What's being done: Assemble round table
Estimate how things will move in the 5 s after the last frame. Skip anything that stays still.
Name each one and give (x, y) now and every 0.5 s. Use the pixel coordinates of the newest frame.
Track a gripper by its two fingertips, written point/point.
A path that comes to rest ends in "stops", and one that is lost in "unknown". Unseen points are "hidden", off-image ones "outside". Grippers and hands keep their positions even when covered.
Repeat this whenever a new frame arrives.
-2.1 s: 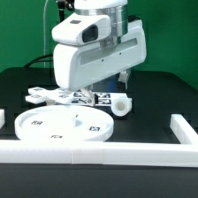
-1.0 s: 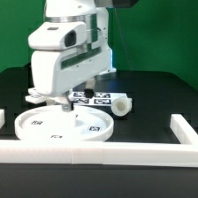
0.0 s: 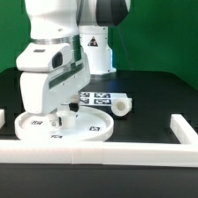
white round tabletop: (64, 125) (75, 126) (86, 128) (97, 130) (123, 131) (125, 131) (127, 131) stops
white cylindrical table leg: (122, 106) (122, 106) (122, 106) (122, 105) (124, 104) stops
gripper: (57, 126)/(72, 113) (59, 126)/(70, 116) (60, 125)/(69, 117) (90, 131)/(99, 123) (118, 132)/(126, 123) (121, 134)/(131, 123) (116, 118)/(131, 108) (103, 97)/(121, 91) (103, 97)/(126, 92) (109, 95)/(139, 93) (107, 100)/(137, 99)

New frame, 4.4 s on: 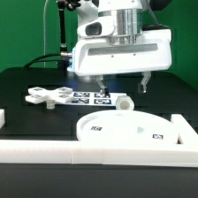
white cylindrical table leg: (125, 103) (125, 103) (125, 103) (125, 103) (125, 103) (124, 103) (124, 100) (128, 92) (133, 75) (132, 77) (130, 81)
gripper: (108, 95)/(138, 93) (109, 97)/(139, 96) (109, 100)/(139, 98) (113, 103)/(141, 101) (111, 106)/(139, 104) (111, 110)/(134, 108) (115, 110)/(132, 108) (119, 98)/(137, 94) (123, 79)/(142, 74) (124, 79)/(144, 73) (120, 82)/(140, 77)

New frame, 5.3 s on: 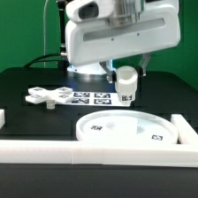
white cylindrical table leg: (126, 85) (119, 86) (125, 89) (129, 93) (130, 97) (129, 101) (127, 103) stops
gripper: (115, 80)/(136, 76) (105, 71)/(128, 70) (113, 73)/(135, 74) (118, 75)/(139, 75) (121, 81)/(141, 81) (120, 87)/(140, 86) (118, 89)/(138, 88) (112, 87)/(144, 86) (111, 81)/(144, 80) (118, 88)/(150, 84) (118, 94)/(149, 87)

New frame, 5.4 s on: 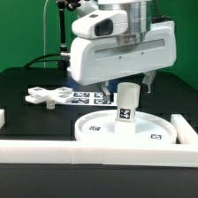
white cylindrical table leg: (128, 104) (124, 104) (124, 104) (126, 103) (128, 103) (132, 103) (129, 104) (127, 105) stops
gripper: (113, 101)/(142, 94) (117, 102)/(135, 97) (117, 102)/(135, 97) (116, 98)/(137, 98) (117, 97)/(134, 99) (124, 96)/(134, 100) (123, 95)/(137, 101) (121, 94)/(149, 97) (109, 94)/(143, 90) (111, 99)/(142, 93) (111, 101)/(137, 93)

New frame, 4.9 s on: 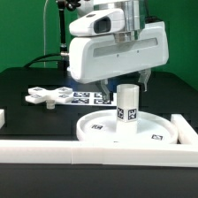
gripper: (111, 100)/(138, 93) (118, 102)/(133, 93) (124, 105)/(126, 95) (129, 105)/(124, 96) (127, 104)/(124, 97) (124, 103)/(132, 98) (121, 102)/(136, 99) (119, 101)/(138, 100) (119, 100)/(140, 101) (121, 99)/(139, 102) (126, 98)/(138, 102)

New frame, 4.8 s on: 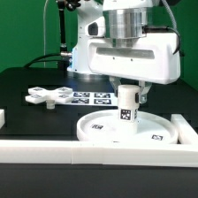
gripper: (123, 98)/(139, 102) (129, 98)/(134, 103) (129, 97)/(141, 104) (126, 99)/(151, 102) (117, 101)/(150, 101) (115, 103)/(149, 100) (116, 104)/(146, 99) (122, 105)/(141, 98) (123, 107)/(133, 100) (127, 107)/(130, 100) (131, 107)/(125, 100)

